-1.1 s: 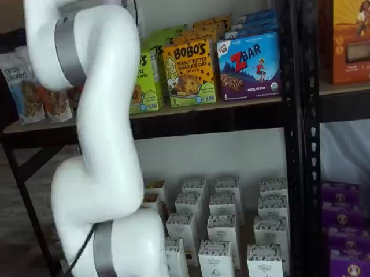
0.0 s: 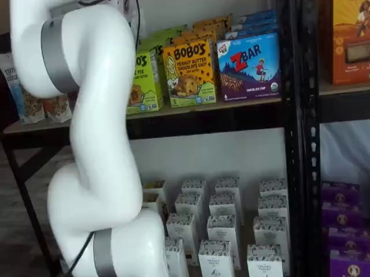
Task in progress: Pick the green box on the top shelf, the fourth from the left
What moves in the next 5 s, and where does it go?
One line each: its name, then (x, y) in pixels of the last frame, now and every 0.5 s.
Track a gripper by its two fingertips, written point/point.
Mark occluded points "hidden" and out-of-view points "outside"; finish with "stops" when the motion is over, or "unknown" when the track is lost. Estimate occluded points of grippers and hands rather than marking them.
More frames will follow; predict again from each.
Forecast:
robot gripper: (102, 55)/(123, 53) (105, 55)/(125, 53) (107, 54)/(127, 52) (110, 54)/(130, 51) (111, 54)/(131, 51) (112, 55)/(133, 52) (113, 57)/(133, 55) (113, 61)/(134, 59) (113, 64)/(134, 62) stops

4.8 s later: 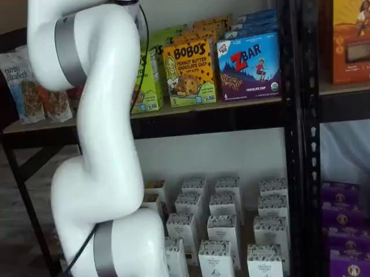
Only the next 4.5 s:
green Bobo's apple pie box: (138, 83) (138, 83) (137, 82) (136, 81) (136, 81) (136, 81) (131, 82) (126, 82) (121, 85) (115, 88)
robot gripper: (113, 66)/(134, 64) (114, 67)/(133, 64) (114, 67)/(133, 65) (114, 68)/(132, 65) (114, 68)/(132, 65) (114, 68)/(132, 65) (111, 68)/(128, 66) (107, 69)/(124, 67) (102, 72)/(119, 70) (97, 75)/(114, 73)

